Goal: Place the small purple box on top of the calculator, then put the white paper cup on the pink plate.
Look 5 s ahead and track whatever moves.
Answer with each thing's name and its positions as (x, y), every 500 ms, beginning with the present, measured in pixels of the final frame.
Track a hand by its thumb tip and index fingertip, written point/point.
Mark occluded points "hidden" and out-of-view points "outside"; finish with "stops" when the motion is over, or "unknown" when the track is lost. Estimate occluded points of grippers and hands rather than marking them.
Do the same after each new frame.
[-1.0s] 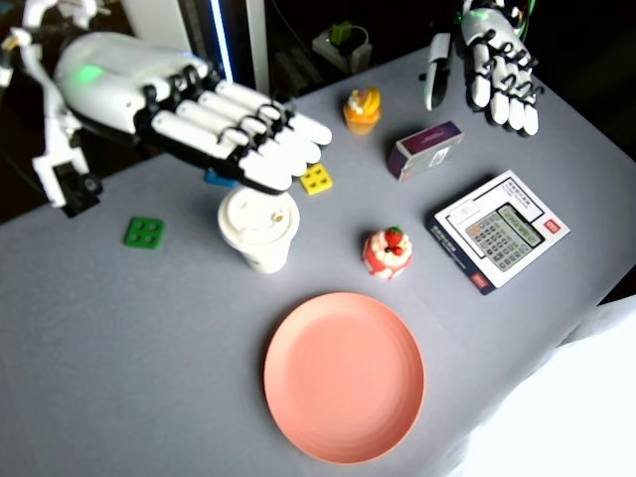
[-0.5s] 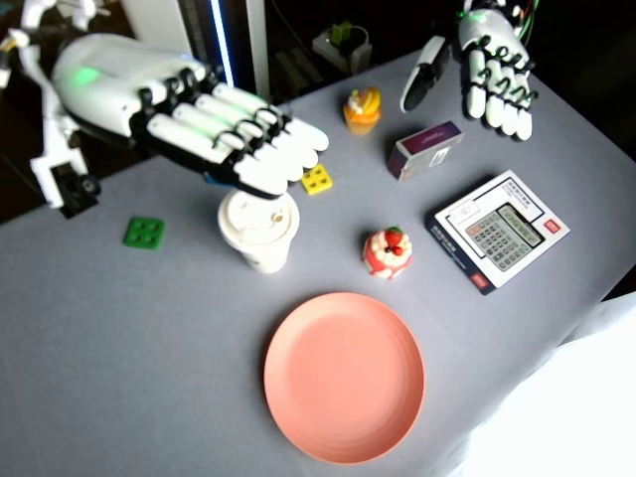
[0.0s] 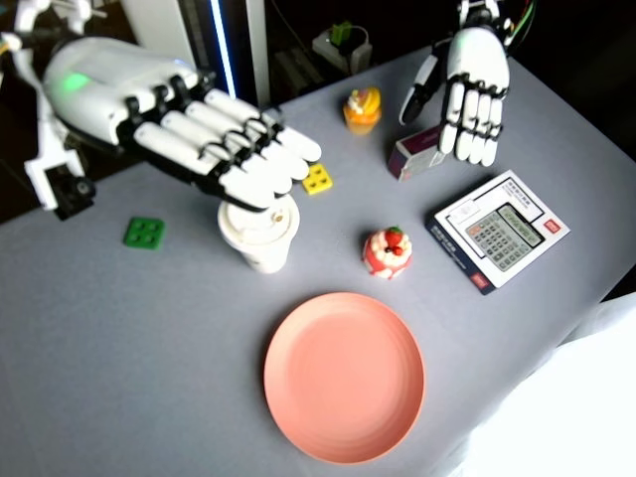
small purple box: (425, 151) (425, 151) (433, 141) (466, 143) (497, 172) (504, 196) (509, 210) stops
left robot hand: (272, 129)/(317, 154) (268, 134)/(312, 161) (269, 134)/(313, 161) (269, 135)/(314, 160) (268, 137)/(313, 163) (266, 140)/(311, 167) (265, 148)/(309, 172) (266, 162)/(310, 181) (269, 178)/(311, 192) (268, 193)/(304, 218) (274, 214)/(309, 249)
right robot hand: (403, 122)/(444, 151) (399, 134)/(429, 176) (418, 125)/(428, 167) (450, 125)/(467, 161) (474, 153)/(512, 190) (472, 179)/(538, 220) (466, 176)/(554, 210) (457, 130)/(555, 139) (451, 91)/(561, 78) (455, 87)/(564, 69) (458, 84)/(567, 62)

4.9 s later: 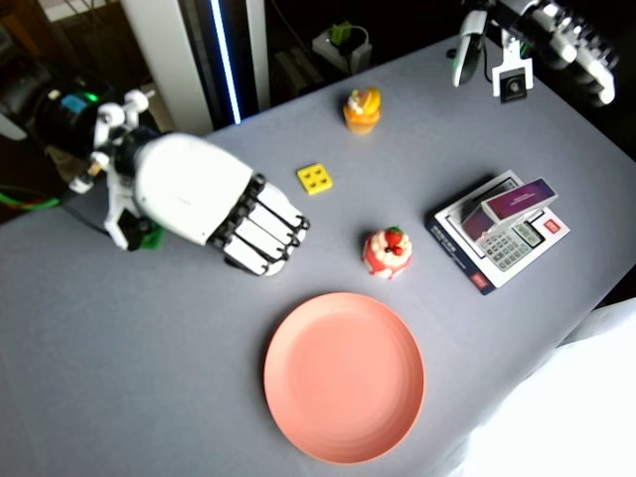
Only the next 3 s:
white paper cup: (259, 227) (294, 278) (324, 326) (337, 357) (339, 364) stops
left robot hand: (266, 205)/(298, 238) (305, 252)/(353, 292) (337, 296)/(398, 346) (344, 324)/(403, 401) (351, 303)/(429, 398) (356, 268)/(435, 372) (383, 164)/(438, 212)
right robot hand: (457, 84)/(566, 62) (462, 84)/(569, 63) (465, 84)/(571, 63) (464, 81)/(573, 63) (468, 93)/(575, 62) stops

